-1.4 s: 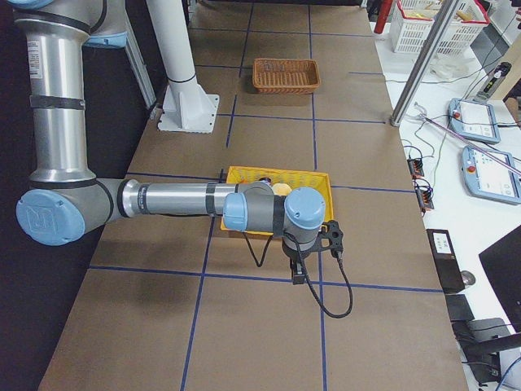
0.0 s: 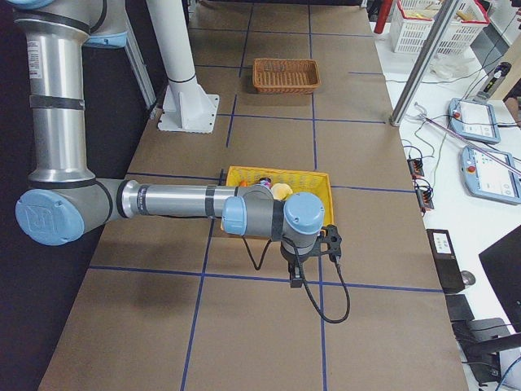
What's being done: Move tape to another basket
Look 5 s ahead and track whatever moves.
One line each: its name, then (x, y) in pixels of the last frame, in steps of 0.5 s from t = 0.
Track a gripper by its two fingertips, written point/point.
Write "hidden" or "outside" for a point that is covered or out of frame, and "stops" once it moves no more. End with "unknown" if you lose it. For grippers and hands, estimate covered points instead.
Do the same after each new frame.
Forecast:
yellow tape roll: hidden hidden hidden (298, 204) (298, 204) (298, 204) (299, 205) (301, 206) (303, 207) (306, 197) (311, 176)
right gripper: (296, 287)/(296, 281) (305, 260)/(305, 255) (315, 234)/(315, 228) (319, 220)/(319, 214) (314, 221)/(315, 216) (310, 223)/(311, 217) (307, 223)/(308, 218) (307, 220)/(307, 215) (306, 217)/(306, 213) (307, 204)/(307, 201) (310, 183)/(310, 180)

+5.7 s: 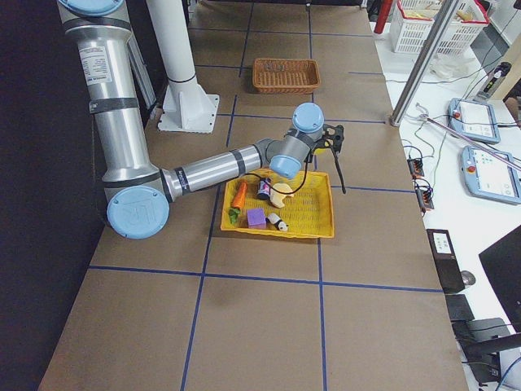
yellow tape roll: (318, 147) (306, 120) (293, 92) (278, 74) (262, 59) (252, 50) (248, 48) (245, 46) (245, 44) (247, 43) (249, 40)
right gripper: (313, 154)/(313, 151) (300, 123)/(302, 122) (287, 92)/(290, 93) (273, 75)/(277, 76) (258, 63)/(262, 63) (248, 55)/(252, 55) (245, 54)/(249, 54) (241, 52)/(246, 52) (240, 51)/(245, 51) (241, 50)/(245, 50) (242, 49)/(249, 49)
left gripper: outside outside (283, 44)/(287, 46) (274, 40)/(279, 42) (262, 35)/(268, 36) (254, 33)/(260, 34) (250, 33)/(257, 34) (246, 33)/(253, 34) (249, 33)/(254, 34) (253, 32)/(256, 33) (256, 29)/(259, 31)

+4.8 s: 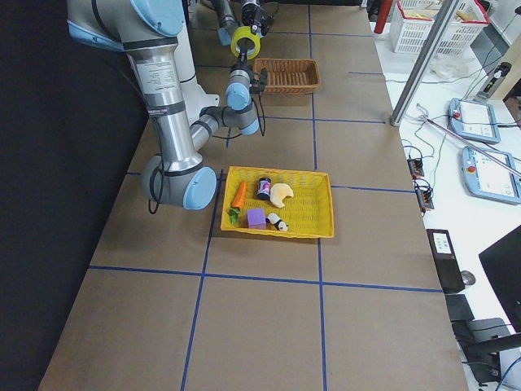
yellow tape roll: (245, 43) (256, 35) (269, 37) (282, 40) (290, 46) (291, 54) (289, 62) (287, 70) (286, 76) stops
right gripper: (240, 50)/(247, 50) (247, 48)/(254, 48) (274, 87)/(278, 85) (306, 132)/(305, 129) (325, 165)/(325, 160) (330, 181)/(334, 176) (330, 187)/(333, 182) (330, 194)/(332, 189) (327, 208)/(329, 203) (319, 237)/(321, 232) (313, 255)/(315, 250)
left gripper: (252, 32)/(256, 33) (262, 24)/(265, 26) (273, 30)/(275, 30) (286, 39)/(286, 36) (292, 48)/(292, 45) (292, 58)/(292, 54) (289, 66)/(289, 63) (286, 74)/(286, 71) (287, 72)/(287, 69) (294, 50)/(294, 46) outside

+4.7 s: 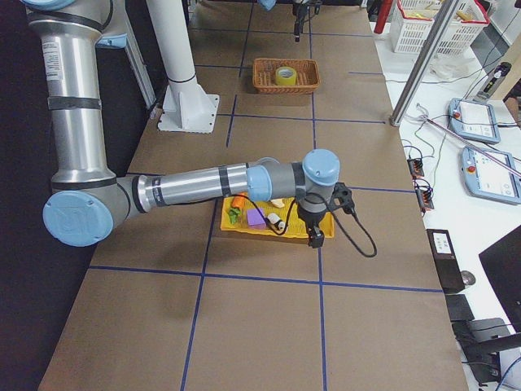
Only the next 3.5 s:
right gripper: (316, 248)/(318, 242) (312, 260)/(314, 254) (308, 272)/(309, 266) (304, 284)/(304, 278) (303, 286)/(303, 281) stops

